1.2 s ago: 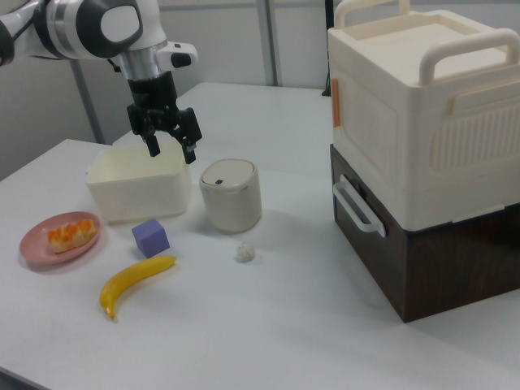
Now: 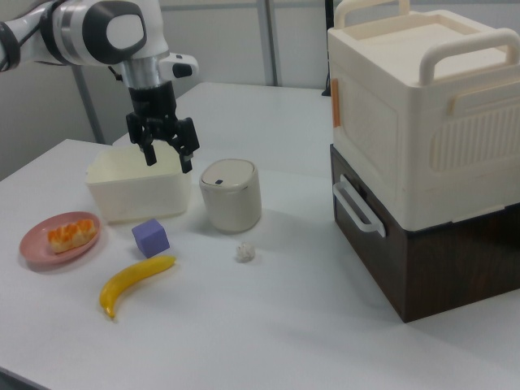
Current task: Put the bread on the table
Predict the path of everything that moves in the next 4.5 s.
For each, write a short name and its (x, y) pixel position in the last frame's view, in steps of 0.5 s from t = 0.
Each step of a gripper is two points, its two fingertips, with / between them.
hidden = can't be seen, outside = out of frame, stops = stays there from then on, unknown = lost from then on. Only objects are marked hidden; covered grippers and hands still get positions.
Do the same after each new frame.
orange-topped bread: (71, 236) (71, 236) (71, 236) (71, 235) (67, 231) (68, 226) (94, 222) (135, 220) (177, 243) (190, 278)
gripper: (187, 171)/(155, 165) (144, 175)/(114, 165) (76, 190)/(53, 178) (77, 226)/(56, 215) (80, 241)/(60, 231) (75, 241)/(63, 234) (70, 212)/(66, 211) (130, 221)/(127, 221) (181, 251)/(175, 249) (200, 217)/(173, 209)

